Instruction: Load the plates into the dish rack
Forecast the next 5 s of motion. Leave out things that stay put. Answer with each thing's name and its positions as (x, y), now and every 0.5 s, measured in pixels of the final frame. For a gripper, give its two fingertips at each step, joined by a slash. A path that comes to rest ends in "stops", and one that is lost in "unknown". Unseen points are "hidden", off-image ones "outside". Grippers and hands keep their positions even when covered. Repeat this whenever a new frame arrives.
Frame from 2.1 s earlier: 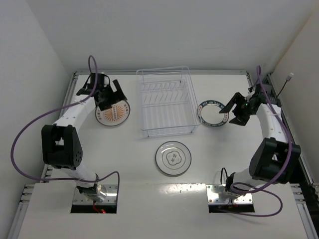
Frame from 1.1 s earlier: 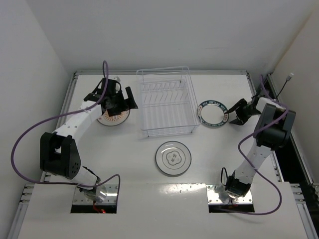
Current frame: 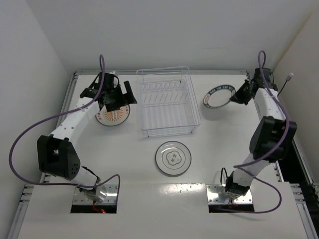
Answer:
green-rimmed white plate: (219, 97) (205, 70) (192, 81) (184, 86) stops
white plate with black line pattern: (173, 158) (173, 158) (173, 158) (173, 158) (173, 158) (173, 158) (173, 158) (173, 158) (173, 158) (173, 155) (186, 143)
robot's left gripper: (121, 108)/(136, 102) (119, 109)/(135, 103) (114, 109)/(130, 103) (108, 111)/(124, 105) (100, 118)/(113, 108) (103, 122)/(111, 110) (102, 120)/(109, 108) (97, 112)/(106, 101) (97, 115)/(106, 104) stops
robot's right gripper: (230, 99)/(230, 99) (218, 68)/(218, 68) (201, 77)/(201, 77) (189, 81)/(189, 81) (179, 79)/(194, 78) (196, 86)/(214, 86) (197, 94)/(215, 95) (194, 147)/(203, 154) (189, 154)/(196, 163) (187, 159)/(187, 159) (198, 154)/(198, 154)

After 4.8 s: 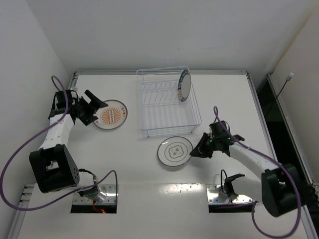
white plate with black line pattern: (175, 151) (198, 134) (205, 100) (192, 78) (181, 78) (180, 79) (180, 83) (180, 87) stops
orange sunburst plate: (110, 115) (110, 115) (110, 115) (110, 115) (110, 115) (110, 115) (110, 115) (110, 115) (110, 115) (110, 115) (114, 109)
robot's left gripper: (98, 117)/(107, 105) (97, 117)/(105, 105) (97, 120)/(106, 108) (98, 122)/(107, 110) (99, 122)/(109, 110) (100, 123)/(109, 112) (100, 125)/(110, 113) (101, 125)/(111, 114) (98, 131)/(108, 120) (99, 132)/(104, 124) (104, 118)/(104, 117)
robot's right gripper: (190, 154)/(190, 154) (213, 148)/(213, 148) (222, 88)/(222, 88) (205, 68)/(205, 68) (187, 71)/(187, 71) (189, 65)/(189, 65) (185, 75)/(185, 75) (179, 82)/(186, 80) (183, 69)/(204, 68) (195, 88)/(216, 87) (198, 89)/(219, 88)

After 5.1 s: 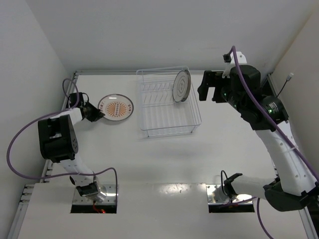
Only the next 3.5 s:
orange sunburst plate: (116, 108) (120, 88) (161, 95) (178, 79) (177, 70) (175, 78) (173, 86) (173, 86)
robot's left gripper: (104, 115)/(104, 115) (106, 95)/(106, 95) (147, 100)/(147, 100) (141, 98)/(153, 90) (120, 106)/(134, 98) (115, 107)/(128, 99) (115, 108)/(129, 99) (111, 107)/(125, 99)
robot's right gripper: (199, 89)/(220, 89) (180, 94)/(193, 94) (172, 103)/(177, 107) (188, 94)/(188, 94) (184, 73)/(185, 73) (181, 81)/(182, 80) (173, 88)/(185, 86) (193, 92)/(211, 92)

